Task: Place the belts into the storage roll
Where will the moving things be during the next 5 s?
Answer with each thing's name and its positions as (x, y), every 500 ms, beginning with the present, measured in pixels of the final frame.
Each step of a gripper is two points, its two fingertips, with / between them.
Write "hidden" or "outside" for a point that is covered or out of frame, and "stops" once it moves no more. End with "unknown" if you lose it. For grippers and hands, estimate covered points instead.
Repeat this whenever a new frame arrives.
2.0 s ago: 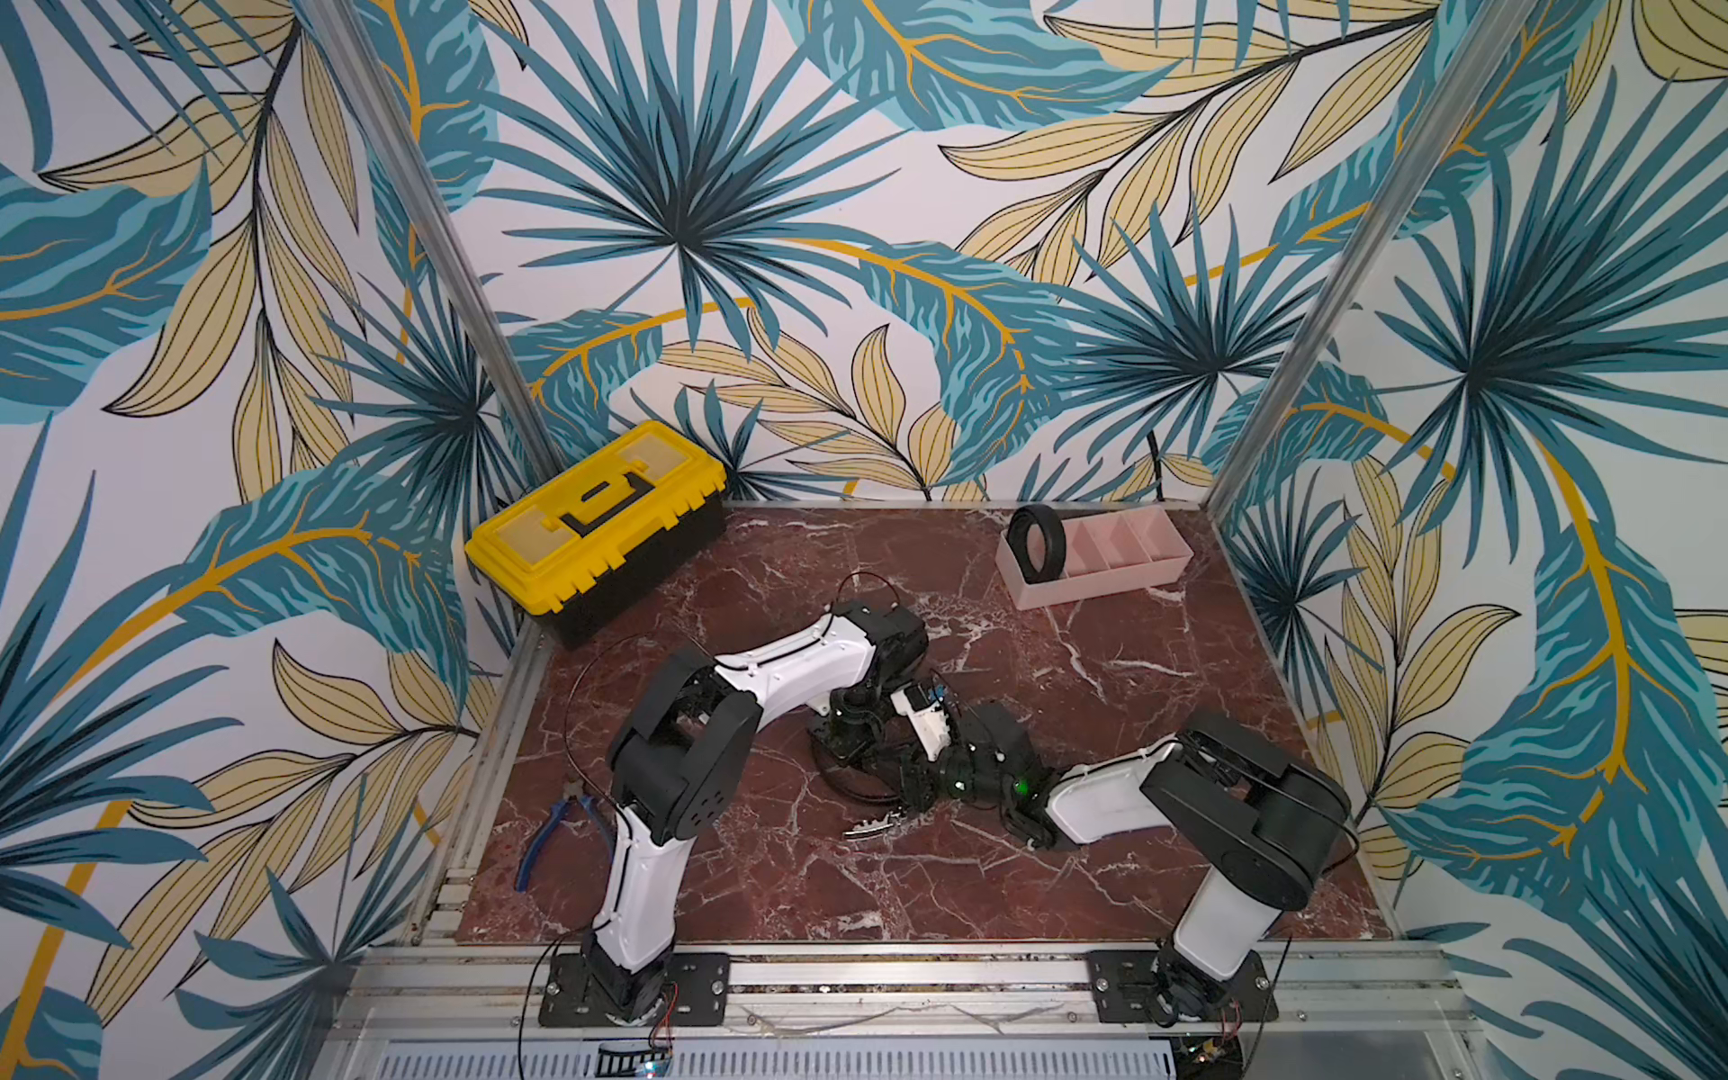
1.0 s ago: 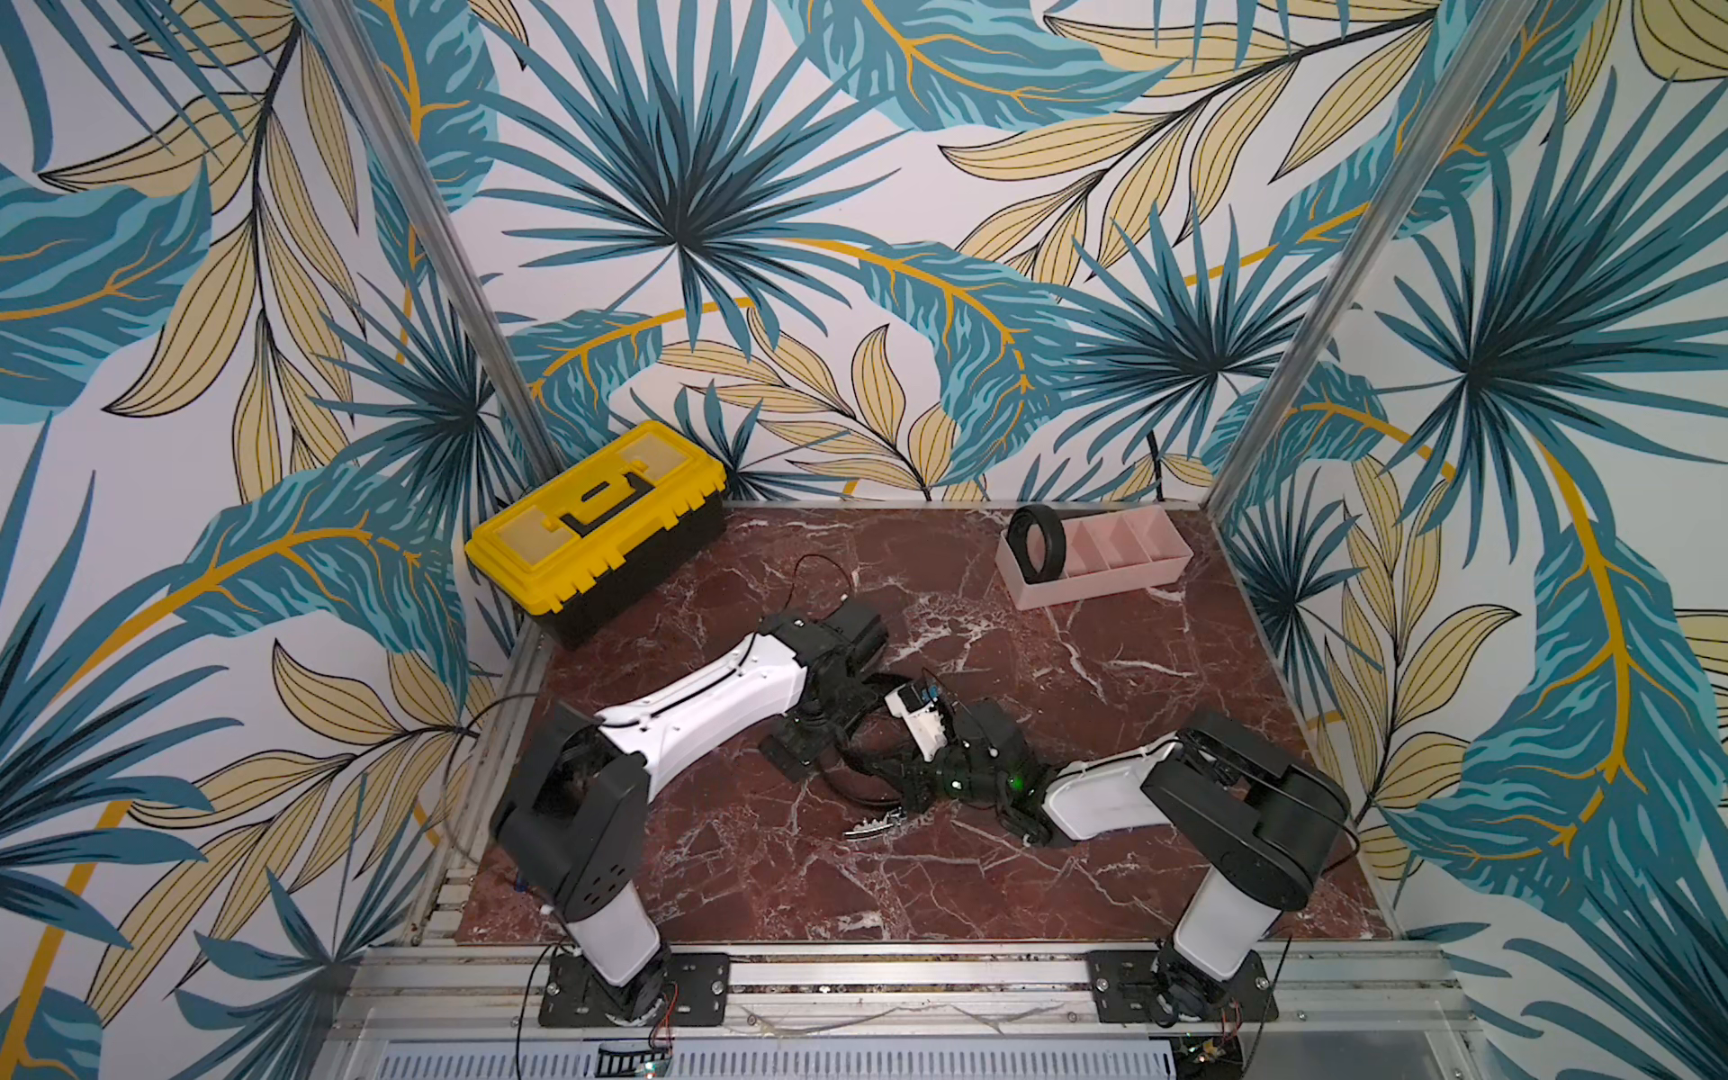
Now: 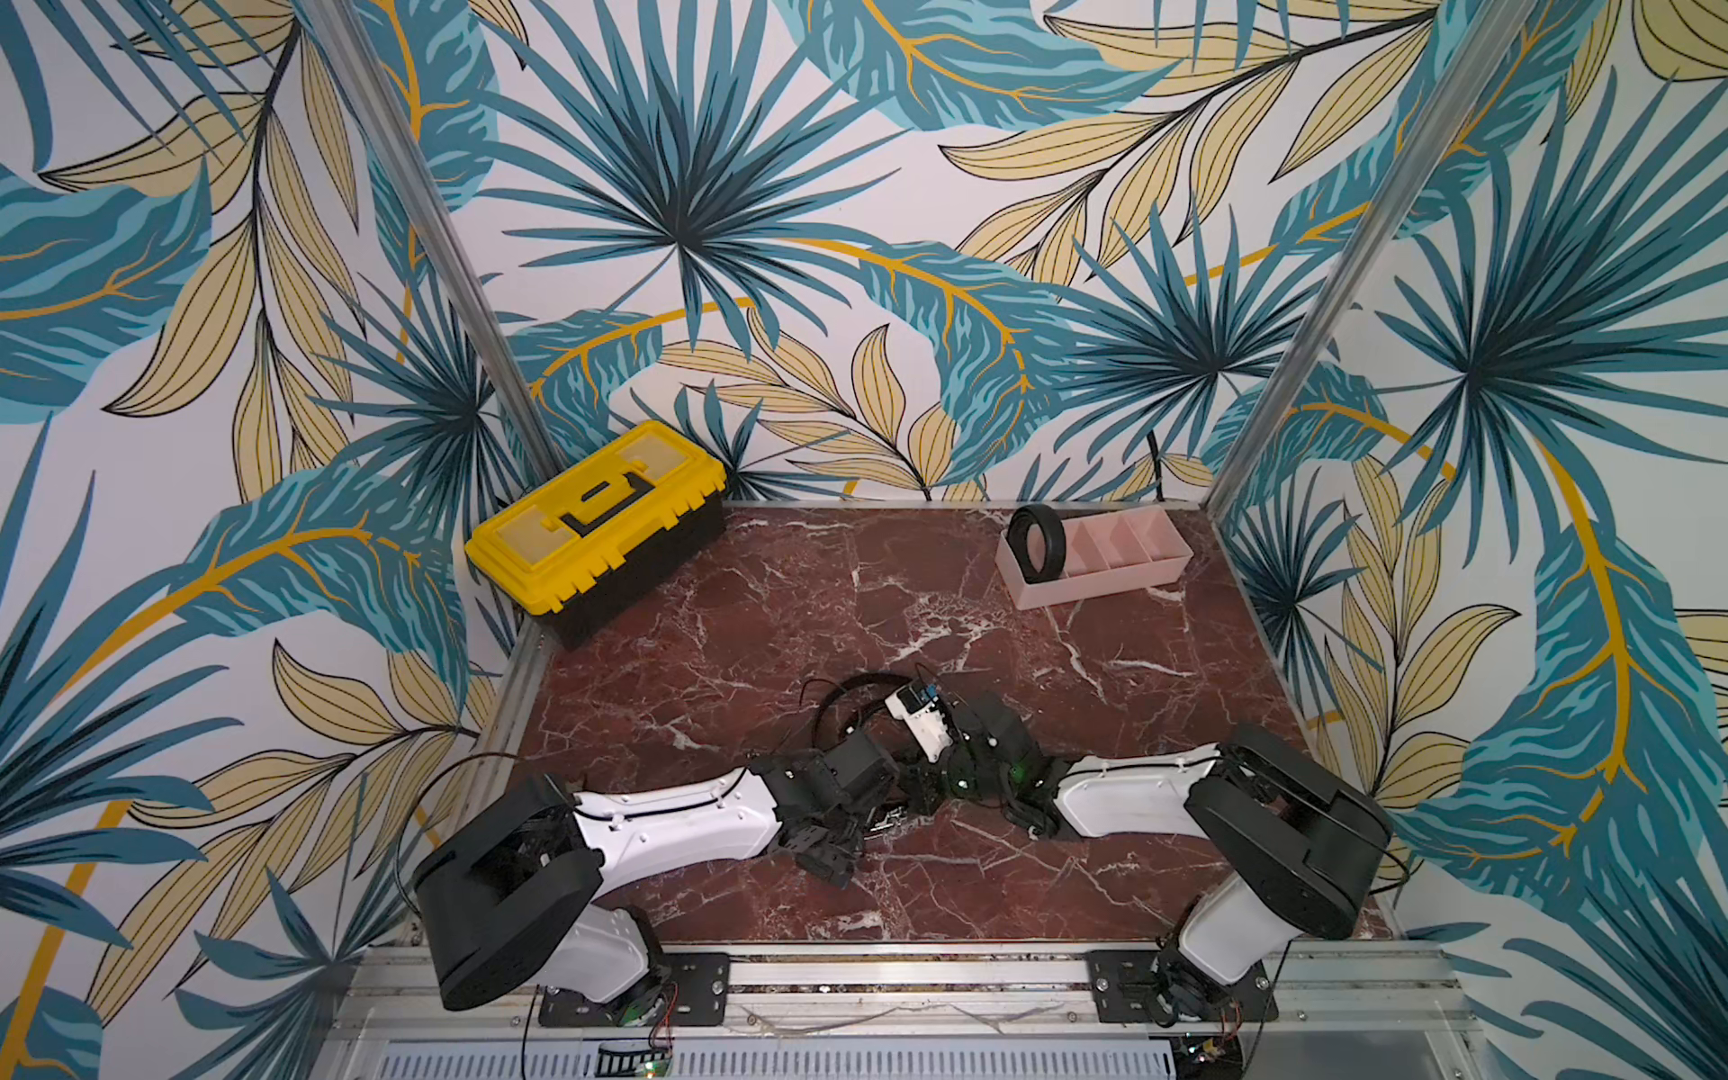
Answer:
robot's left gripper: (849, 861)/(877, 795) (842, 837)/(870, 769) (797, 876)/(829, 807) (846, 865)/(874, 802) (876, 846)/(888, 820) (796, 824)/(806, 810) (757, 708)/(768, 699) (720, 789)/(779, 739) (766, 855)/(815, 797) (810, 868)/(840, 827) (815, 829)/(823, 819)
robot's right gripper: (874, 768)/(875, 767) (874, 772)/(875, 771) (872, 772)/(873, 771) (876, 773)/(877, 772) (883, 773)/(884, 772) (886, 778)/(887, 777) (898, 790)/(898, 789) stops

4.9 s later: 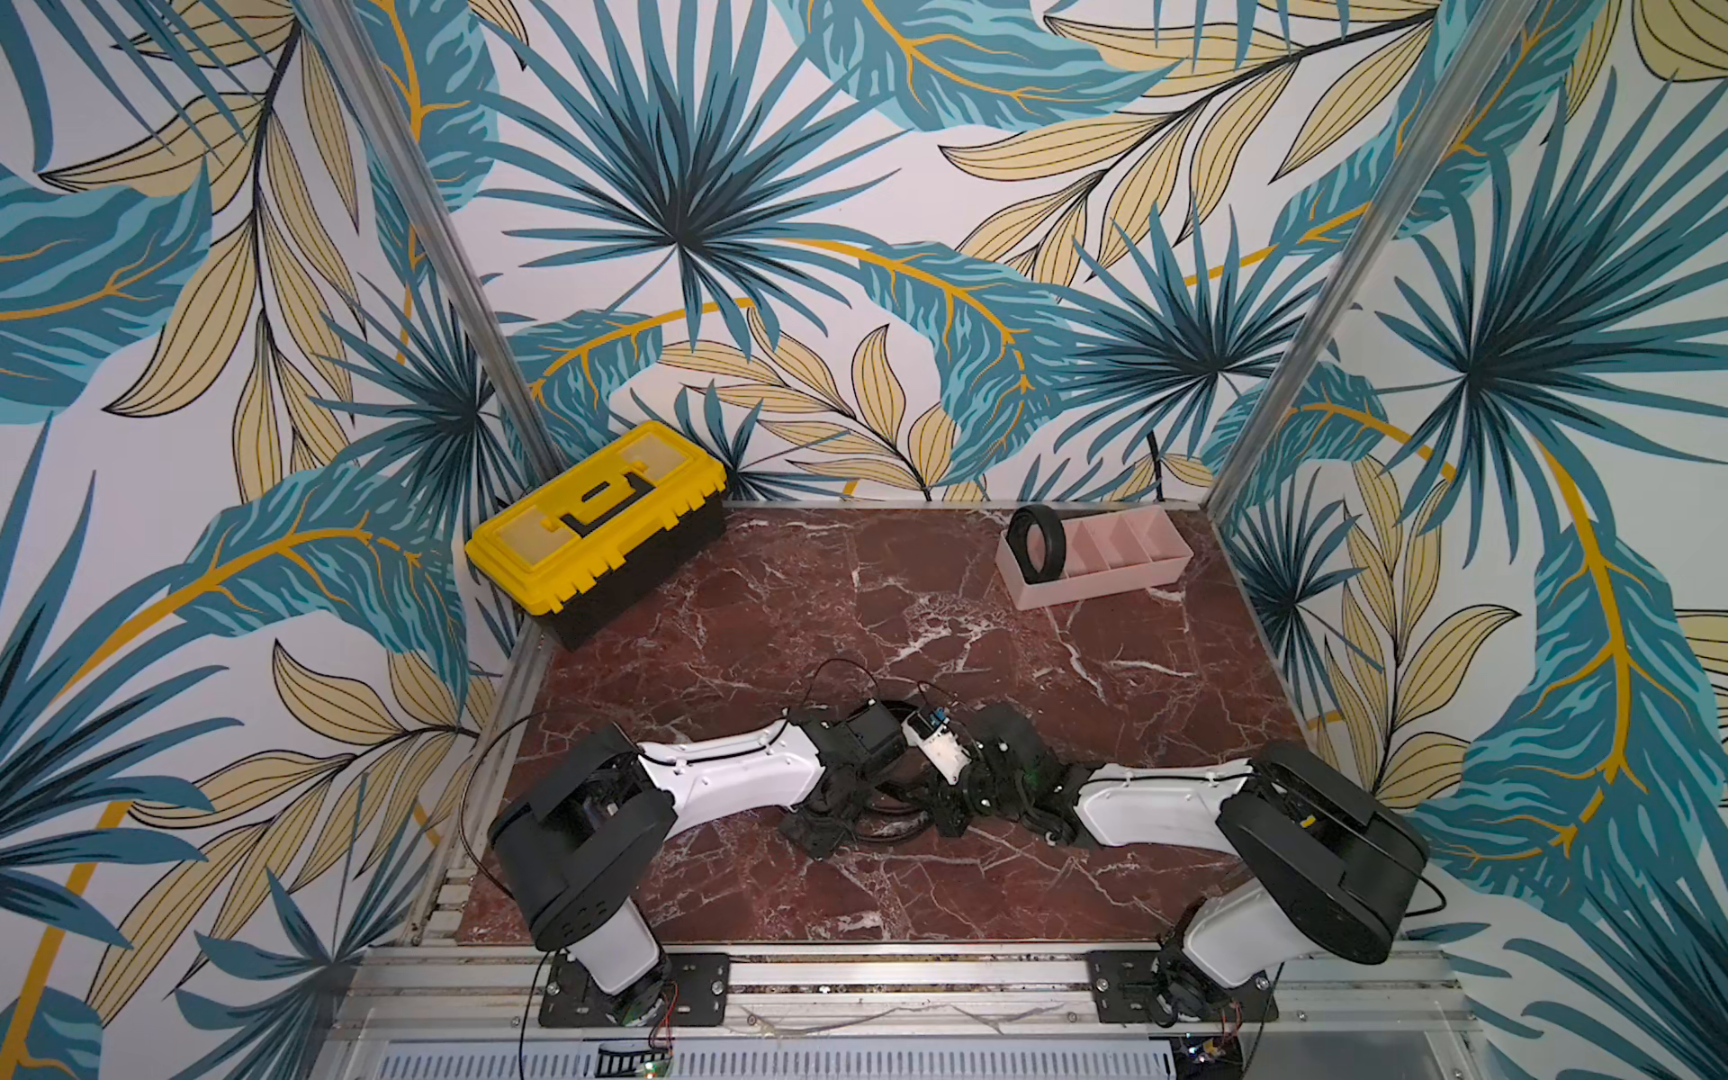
black belt with silver buckle: (880, 764) (877, 756) (888, 745) (899, 734) (894, 745) (891, 751) (891, 751) (891, 751) (894, 753) (884, 741) (888, 735)
robot's left gripper: (824, 841)/(832, 830) (791, 716)/(801, 710) (800, 657)/(811, 653) (870, 649)/(880, 645) (883, 660)/(918, 652) (771, 644)/(837, 621) (818, 717)/(874, 707) (831, 730)/(860, 727) (849, 718)/(851, 718) (834, 667)/(836, 667) (850, 637)/(852, 638)

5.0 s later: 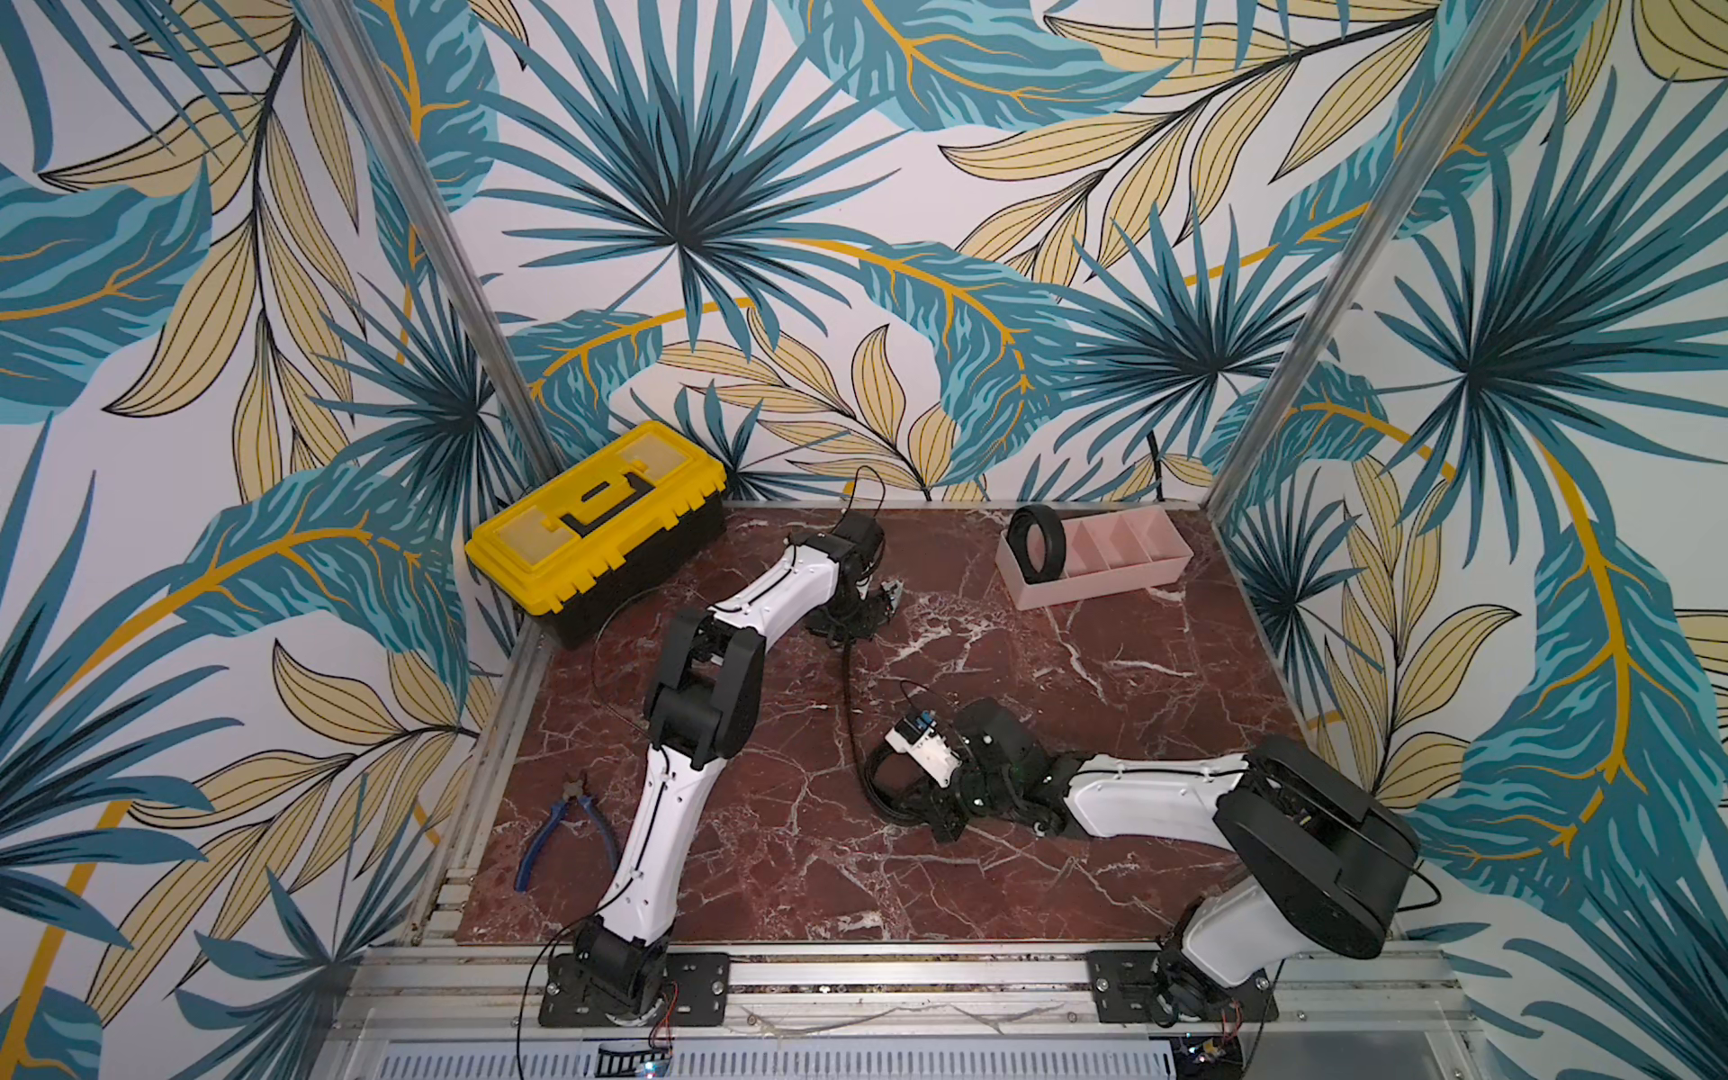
black belt with silver buckle: (888, 734) (910, 734) (926, 750) (933, 762) (932, 764) (931, 764) (926, 757) (921, 751) (912, 745) (898, 738) (892, 736)
robot's left gripper: (851, 638)/(853, 638) (924, 656)/(926, 656) (978, 706)/(983, 707) (874, 641)/(933, 643) (799, 746)/(859, 733) (834, 756)/(882, 746) (864, 764)/(886, 763) (864, 761)/(872, 762) (852, 759)/(860, 761) (840, 744)/(847, 746) (831, 740)/(839, 743)
robot's right gripper: (895, 806)/(896, 805) (889, 806)/(890, 804) (888, 806)/(888, 805) (887, 806)/(888, 805) (886, 806)/(887, 805) (887, 806)/(888, 805) (887, 807)/(888, 806) (886, 807)/(901, 792) (943, 706)/(969, 698) (947, 724)/(968, 715) (949, 690)/(974, 676)

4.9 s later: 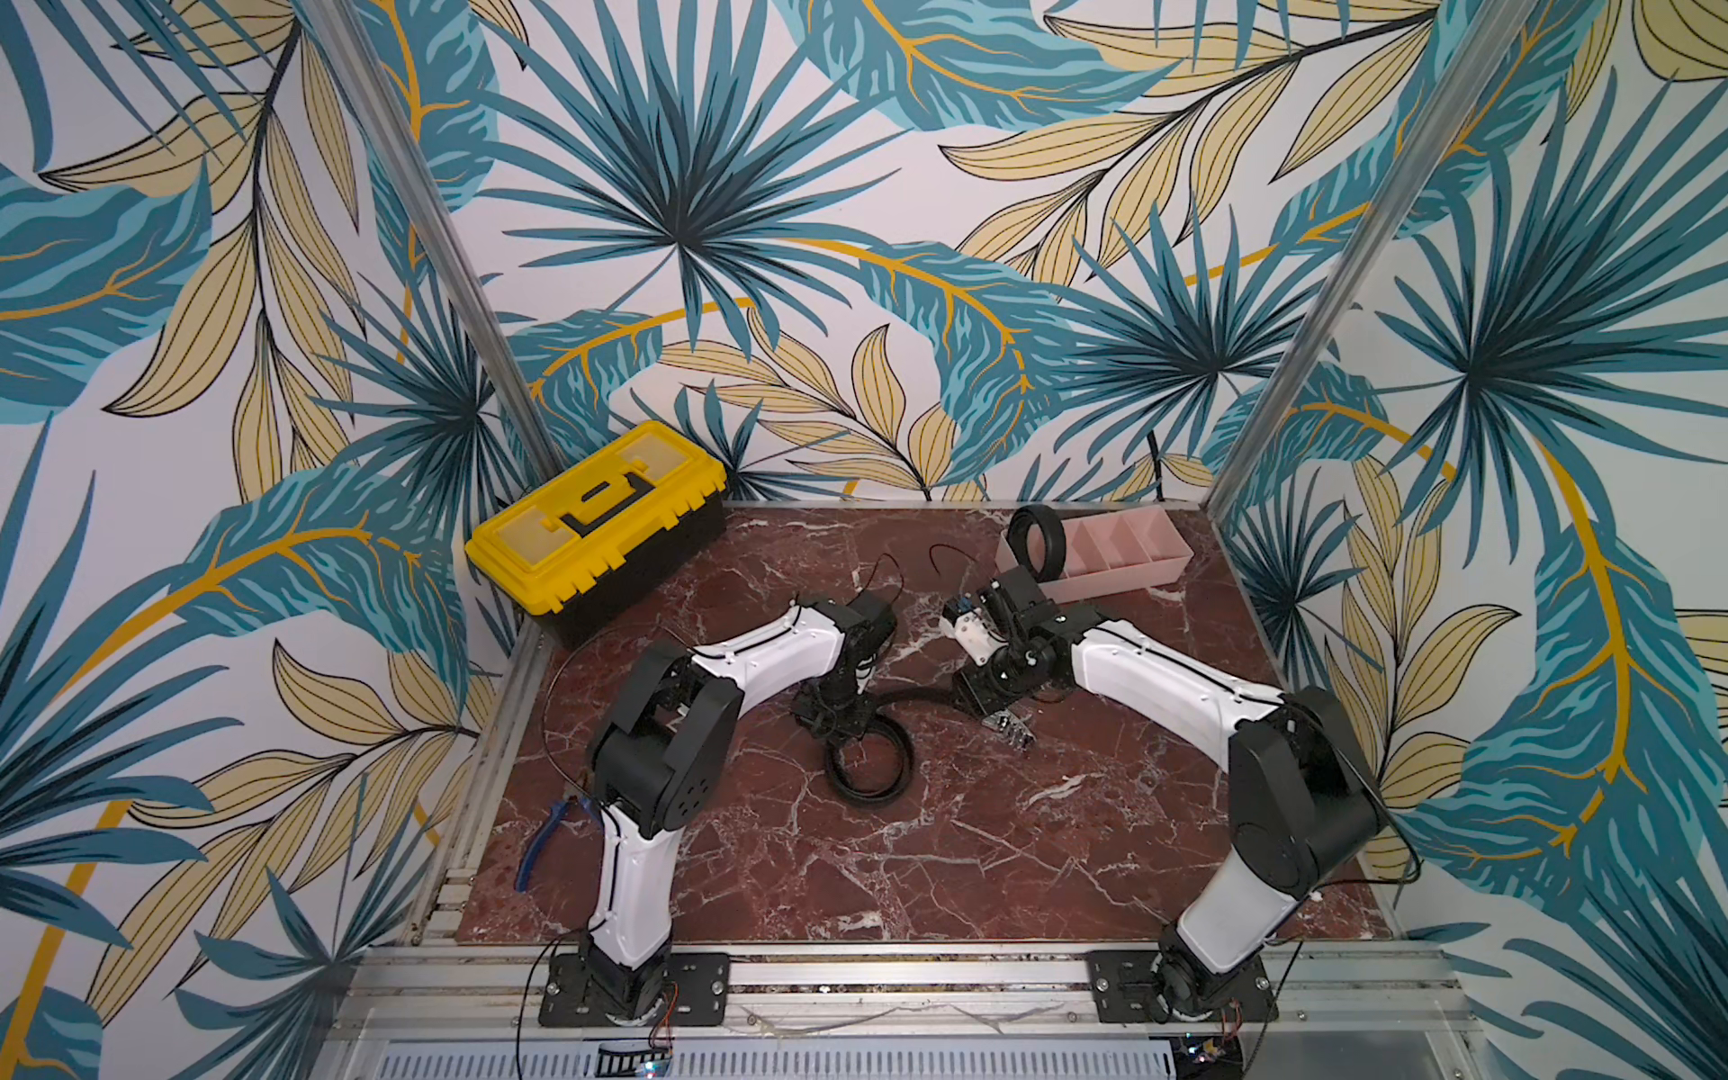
black belt with silver buckle: (894, 737) (888, 734) (886, 737) (882, 735) (882, 733) (885, 730) (882, 733) (882, 736) (884, 737) (890, 722) (897, 696)
robot's left gripper: (833, 741)/(840, 744) (825, 738)/(832, 741) (826, 734)/(834, 734) (826, 731)/(834, 731) (826, 731)/(834, 731) (828, 731)/(836, 731) (832, 730)/(840, 729) (833, 730)/(841, 730) (842, 725)/(850, 724) (828, 728)/(863, 729) (795, 659)/(857, 645)
robot's right gripper: (954, 704)/(979, 690) (941, 710)/(953, 704) (933, 733)/(942, 734) (907, 734)/(936, 740) (884, 685)/(918, 684) (888, 709)/(922, 707) (878, 725)/(914, 724) (875, 702)/(901, 696) (893, 717)/(901, 716) (896, 718)/(904, 717) (906, 707)/(913, 705)

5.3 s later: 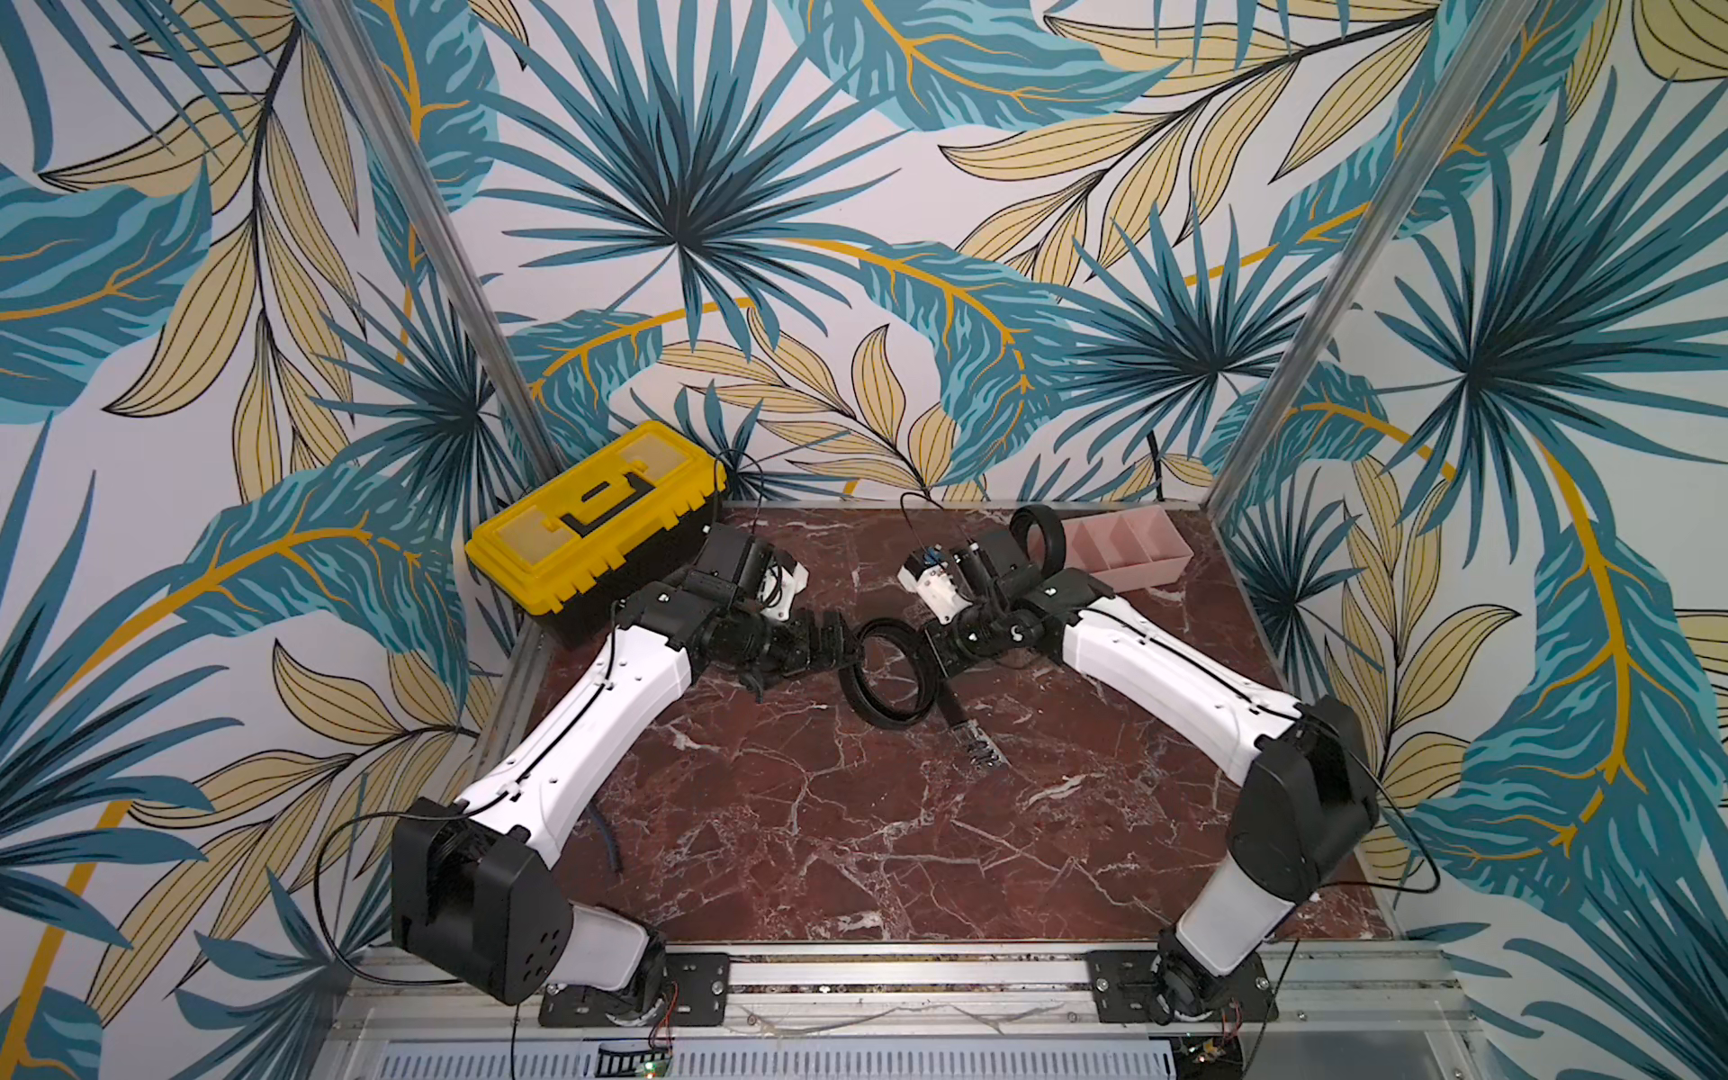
black belt with silver buckle: (902, 680) (905, 679) (909, 678) (923, 692) (936, 708) (939, 715) (940, 715) (926, 700) (900, 674) (869, 654) (827, 628)
robot's left gripper: (804, 670)/(861, 652) (846, 655)/(894, 641) (854, 672)/(901, 662) (882, 653)/(928, 643) (903, 694)/(942, 685) (897, 707)/(936, 700) (901, 724)/(921, 721) (893, 709)/(916, 705) (870, 682)/(896, 680) (846, 653)/(872, 655) (799, 619)/(825, 624)
robot's right gripper: (909, 658)/(916, 654) (918, 657)/(925, 652) (919, 649)/(926, 646) (928, 663)/(934, 658) (933, 683)/(938, 675) (938, 680)/(943, 673) (939, 681)/(944, 675) (918, 684)/(933, 674) (933, 630)/(970, 617) (1063, 522)/(1111, 542) (1119, 537)/(1161, 579)

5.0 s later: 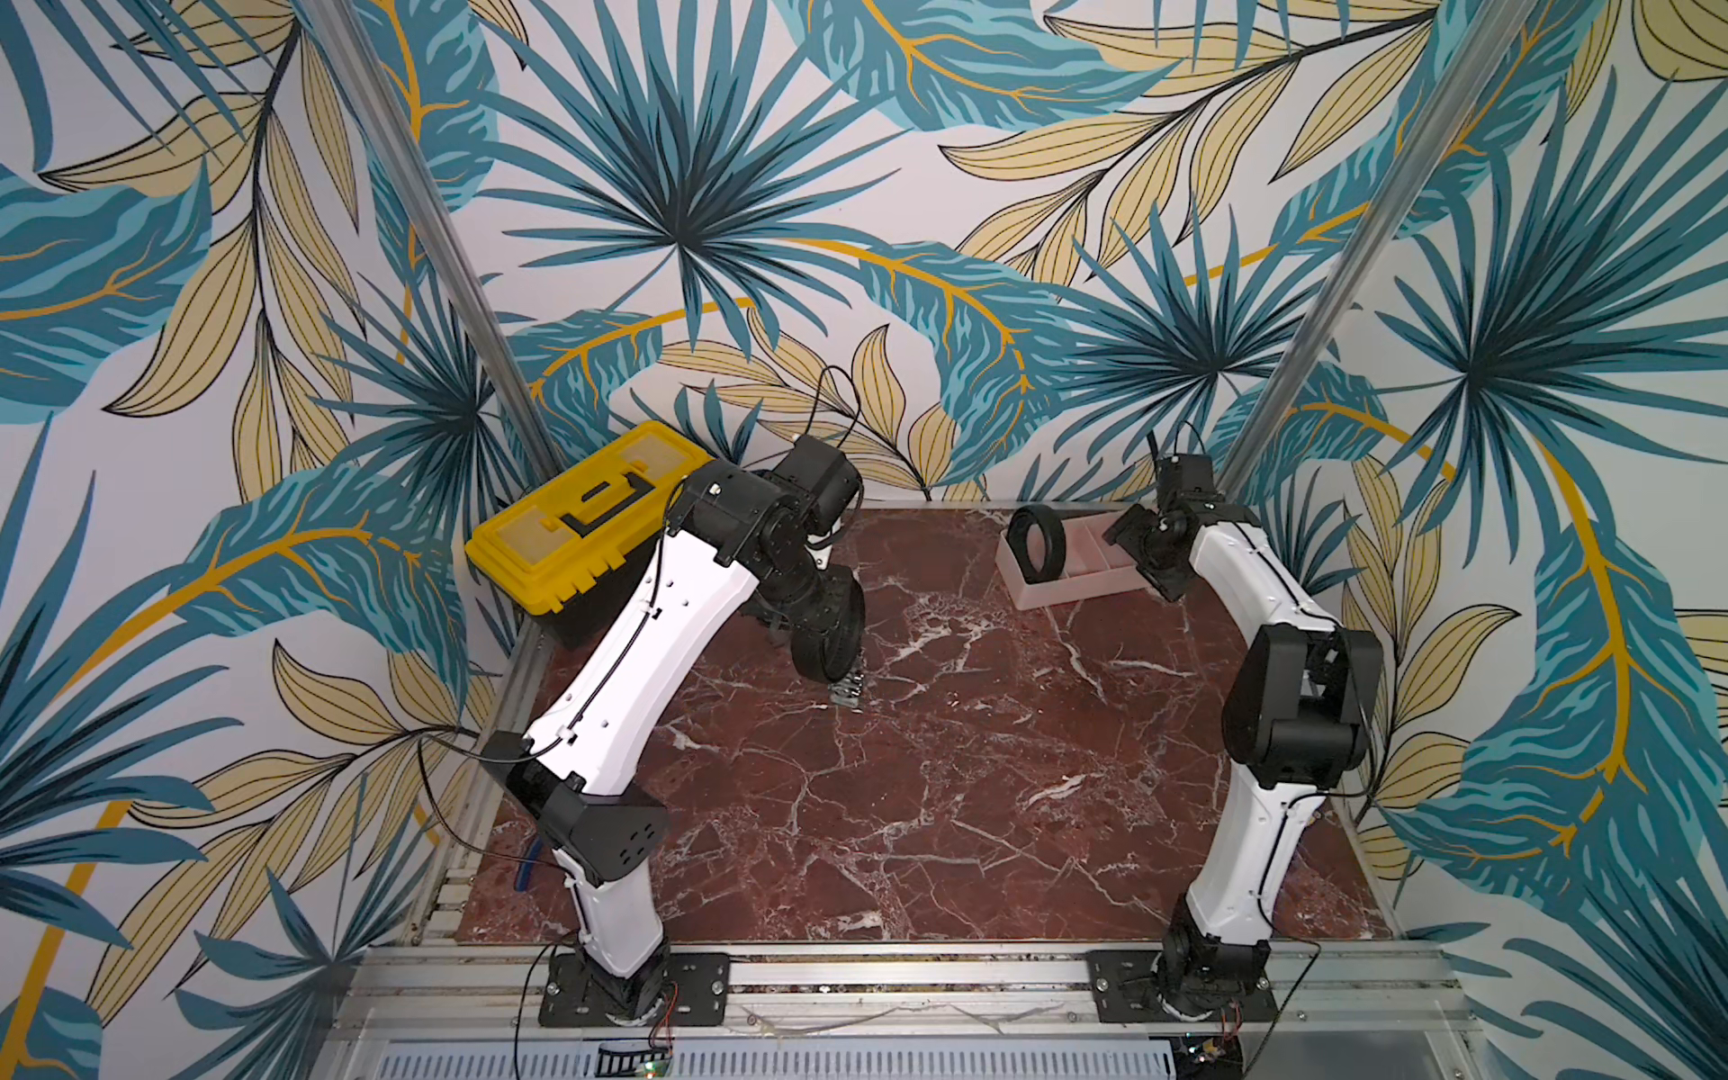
black belt with silver buckle: (829, 629) (806, 616) (796, 617) (791, 618) (786, 622) (810, 637) (856, 663) (902, 684) (929, 684) (937, 673) (955, 680)
pink divided storage box: (1093, 556) (1093, 556) (1083, 559) (1029, 588) (976, 620) (976, 621) (977, 627) (961, 662) (948, 686) stops
rolled black belt: (1037, 543) (1037, 543) (1024, 544) (963, 563) (906, 583) (904, 583) hidden hidden hidden hidden hidden
robot's left gripper: (803, 621)/(830, 625) (777, 611)/(804, 614) (770, 614)/(797, 617) (764, 614)/(791, 616) (756, 620)/(784, 622) (771, 624)/(799, 628) (834, 657)/(860, 668) (881, 670)/(905, 687) (912, 679)/(934, 699) (924, 661)/(946, 683) (942, 669)/(961, 692)
robot's right gripper: (1117, 539)/(1159, 580) (1118, 554)/(1145, 594) (1109, 573)/(1120, 594) (1044, 609)/(1053, 625) (983, 619)/(1002, 652) (1073, 581)/(1103, 609) (1046, 580)/(1073, 597) (1021, 647)/(1046, 667) (1008, 672)/(1032, 694) (1027, 674)/(1055, 706) (1058, 670)/(1088, 709)

